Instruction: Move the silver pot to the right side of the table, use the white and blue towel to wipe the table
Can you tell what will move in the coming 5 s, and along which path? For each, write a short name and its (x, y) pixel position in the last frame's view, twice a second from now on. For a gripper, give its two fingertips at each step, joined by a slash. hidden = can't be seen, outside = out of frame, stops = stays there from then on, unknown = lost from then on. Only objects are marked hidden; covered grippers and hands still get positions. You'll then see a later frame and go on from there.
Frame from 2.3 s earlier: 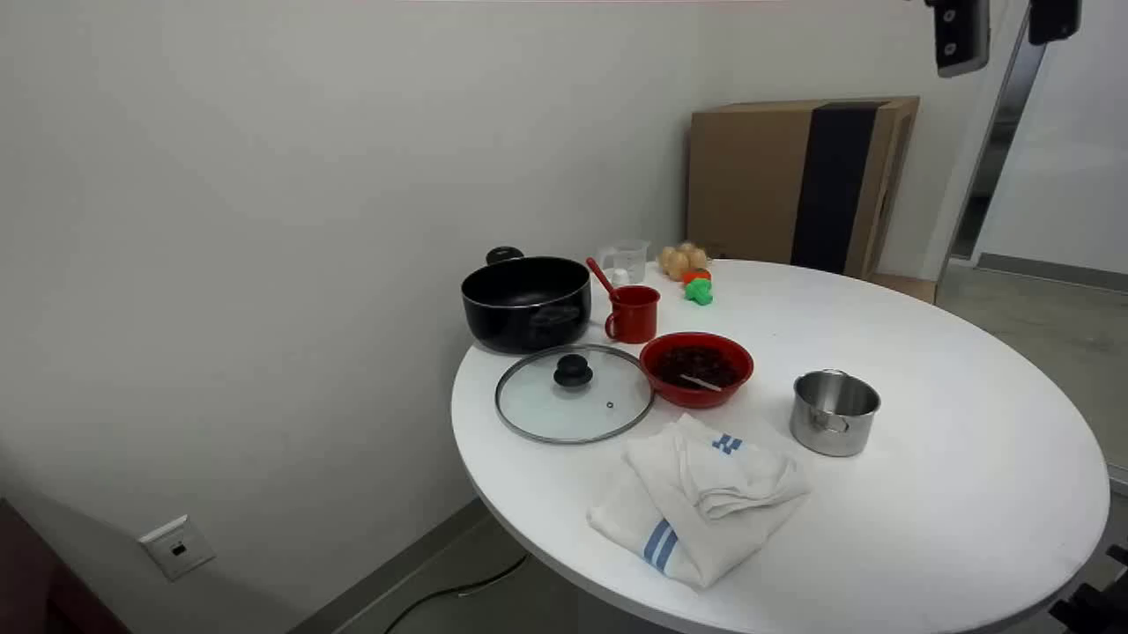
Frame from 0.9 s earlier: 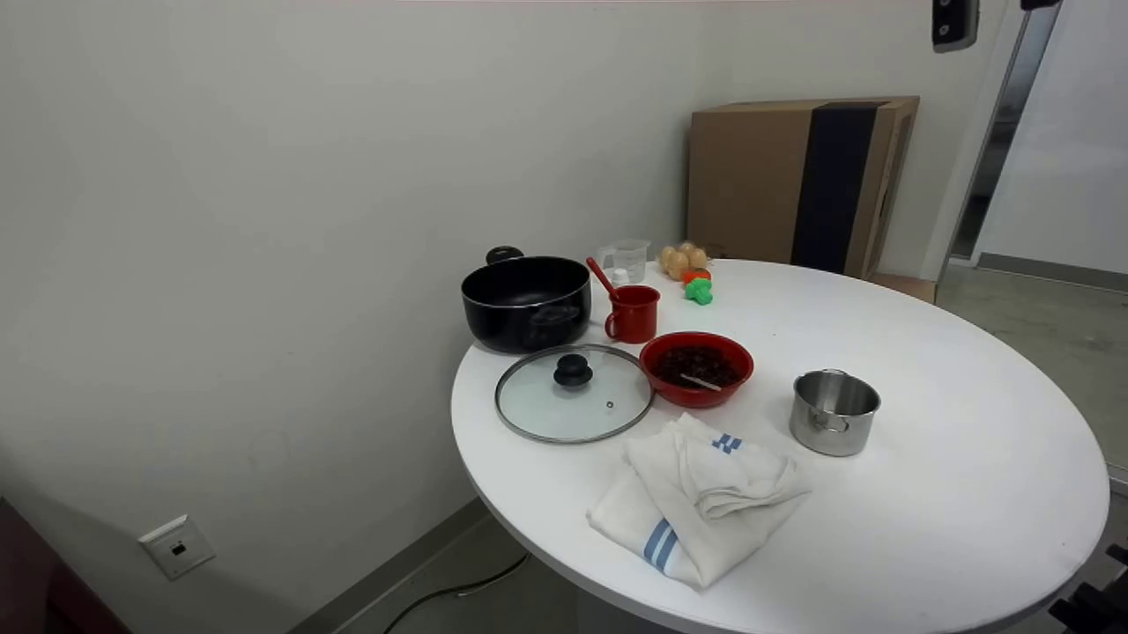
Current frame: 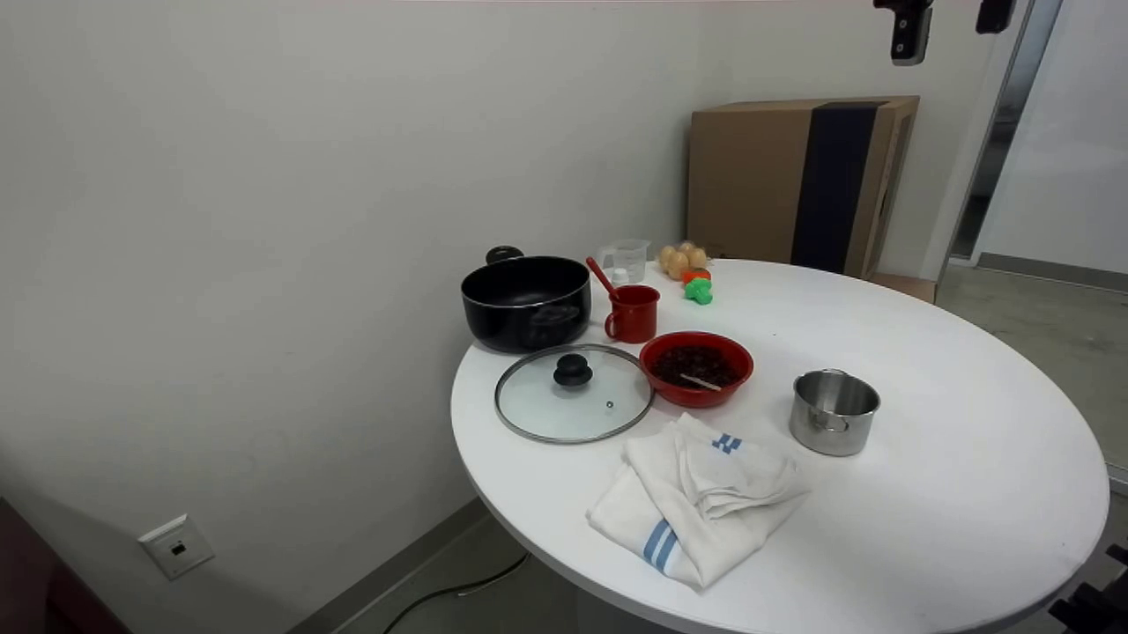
gripper: (987, 31)/(909, 64) (906, 111)/(837, 142) (923, 103)/(856, 135) (1050, 120)/(975, 156) (993, 169)/(929, 201) (905, 213)/(854, 243) (865, 224)/(821, 256) (856, 233)/(813, 265) (821, 334)/(781, 375) (866, 374)/(825, 416) (884, 382)/(843, 424)

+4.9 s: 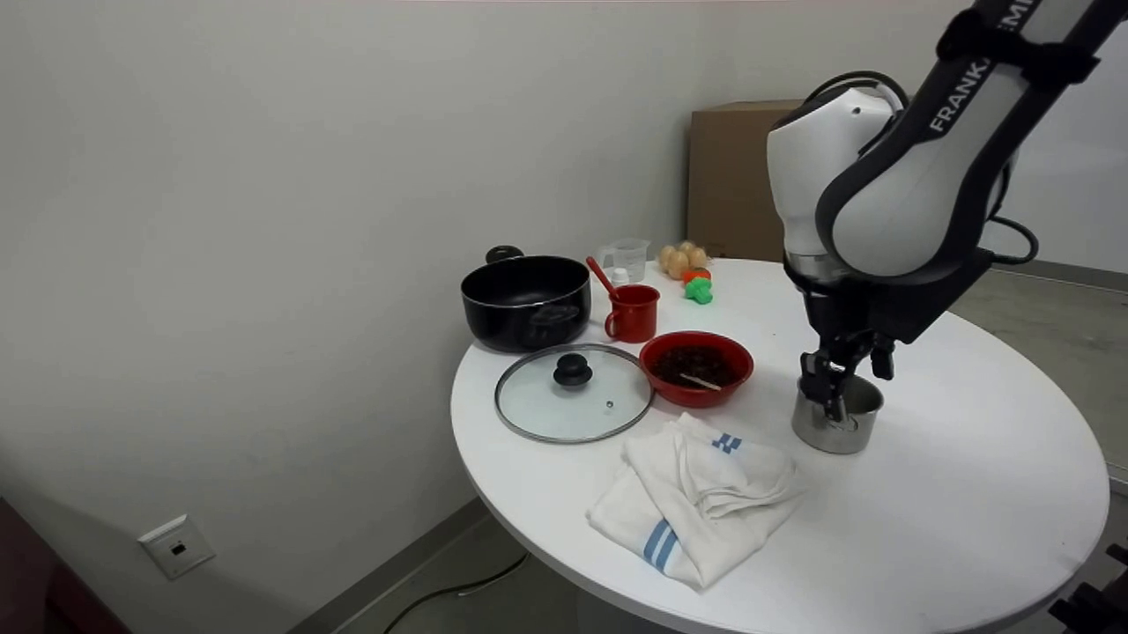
silver pot: (837, 412) (837, 412) (837, 412) (837, 411) (838, 404) (847, 369) (876, 321) (948, 261) (966, 240) (950, 253) (931, 292)
gripper: (881, 379)/(840, 420) (891, 386)/(849, 427) (876, 382)/(839, 424) (841, 386)/(819, 431) (837, 407)/(828, 429) (834, 394)/(829, 404) (861, 325)/(855, 334) (950, 260)/(943, 269) (962, 241)/(956, 249) (936, 247)/(931, 253) (920, 293)/(915, 299)

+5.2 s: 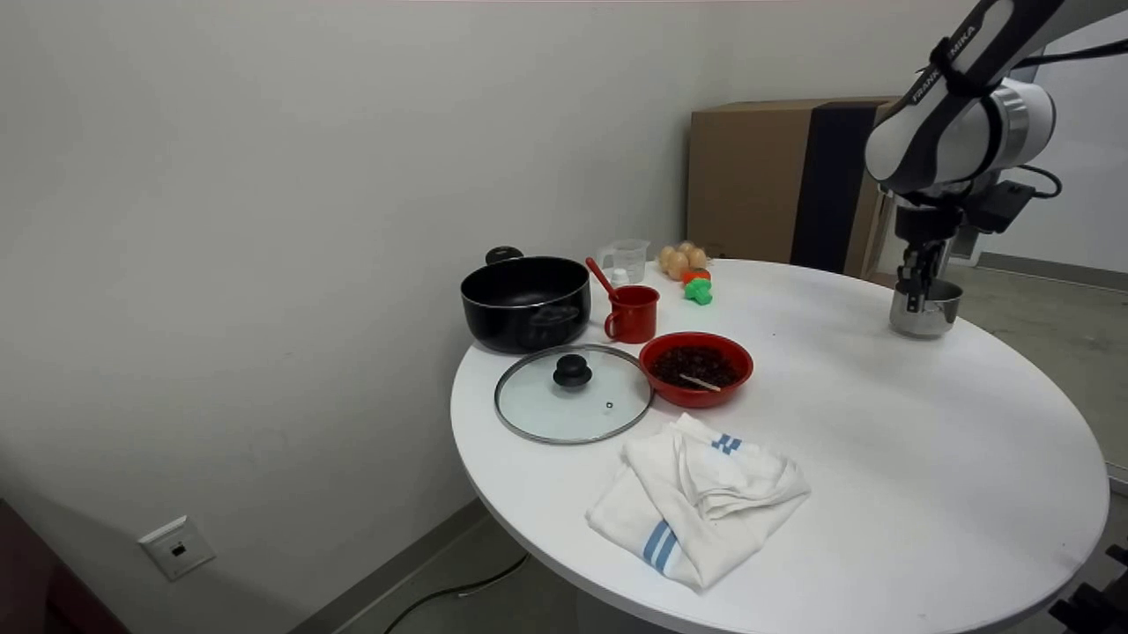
gripper: (921, 307)/(917, 312) (925, 311)/(917, 321) (924, 292)/(906, 314) (902, 260)/(880, 284) (847, 259)/(818, 286) (804, 309)/(770, 343) (793, 368)/(756, 409) (766, 390)/(728, 431) (749, 427)/(715, 466) (738, 454)/(725, 469) (739, 460)/(736, 464)

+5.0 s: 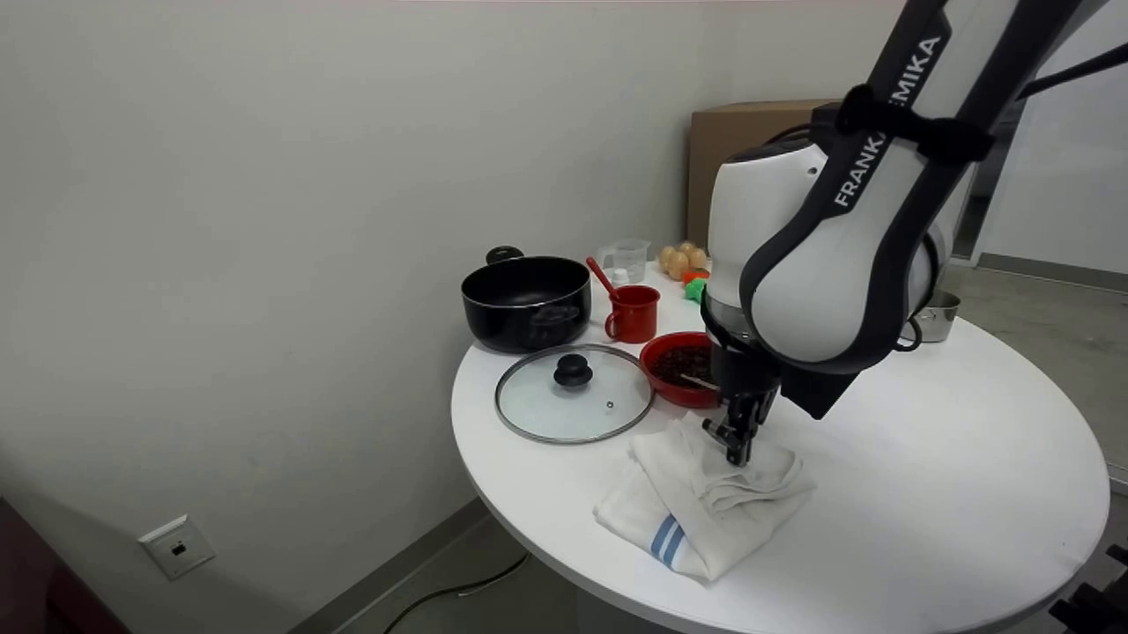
white and blue towel: (705, 495) (705, 497) (702, 502) (718, 495) (804, 498) (912, 494) (997, 464) (1020, 440) (1016, 420) (972, 404) (927, 387)
gripper: (739, 460)/(736, 464) (753, 453)/(729, 480) (750, 467)/(721, 502) (746, 481)/(738, 491) (833, 483)/(829, 487) (952, 489)/(948, 493) (1044, 439)/(1039, 442) (1072, 423)/(1068, 427) (1061, 410)/(1056, 412) (1052, 377)/(1047, 380) (971, 360)/(968, 363)

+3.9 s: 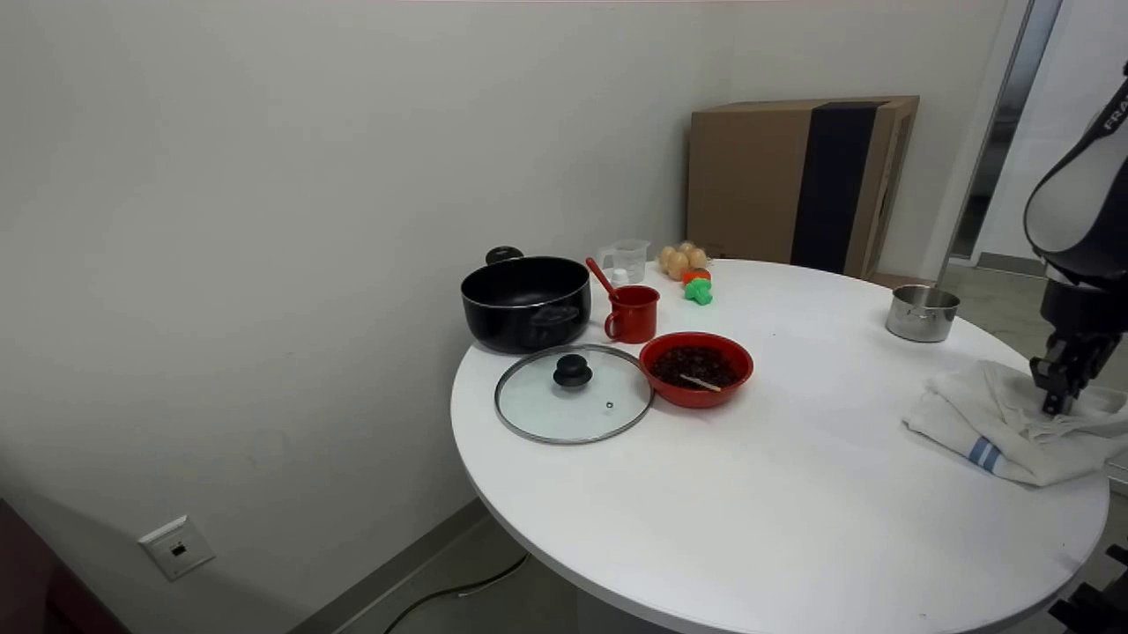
white and blue towel: (1022, 423) (978, 406) (933, 389) (889, 373) (852, 363) (812, 371) (777, 391) (767, 404) (784, 413) (810, 431) (817, 466)
red bowl with beans and spoon: (696, 370) (696, 370) (696, 370) (696, 370) (696, 370) (696, 370) (687, 381) (677, 401) (675, 410) stops
gripper: (1061, 411)/(1056, 414) (1058, 383)/(1053, 385) (984, 359)/(980, 362) (912, 370)/(909, 373) (879, 348)/(876, 351) (824, 365)/(822, 368) (772, 388)/(771, 393) (766, 403)/(765, 408) (779, 405)/(778, 409) (833, 422)/(831, 427) (844, 455)/(842, 460)

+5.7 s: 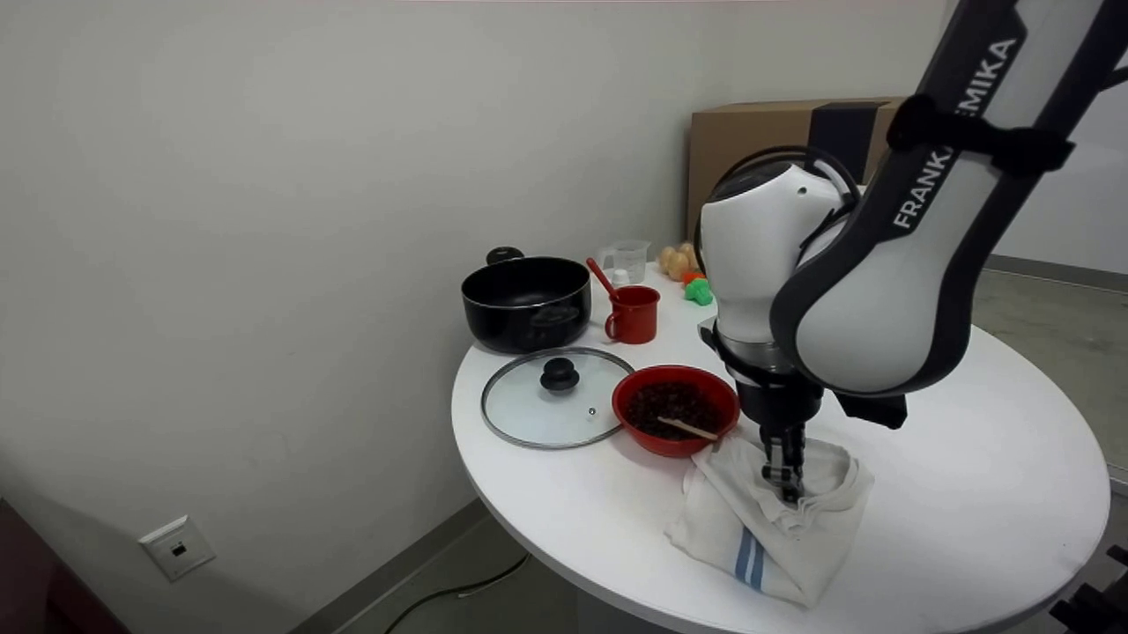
white and blue towel: (772, 514) (775, 523) (820, 551) (911, 526) (977, 502) (1038, 477) (1032, 448) (996, 414) (964, 397) (934, 385) (908, 375)
gripper: (792, 492)/(792, 499) (795, 501)/(795, 508) (841, 535)/(841, 543) (929, 515)/(929, 522) (1058, 472)/(1056, 477) (1091, 452)/(1088, 456) (1068, 435)/(1065, 439) (1028, 401)/(1025, 405) (972, 372)/(969, 376) (946, 385)/(944, 388) (925, 368)/(923, 371)

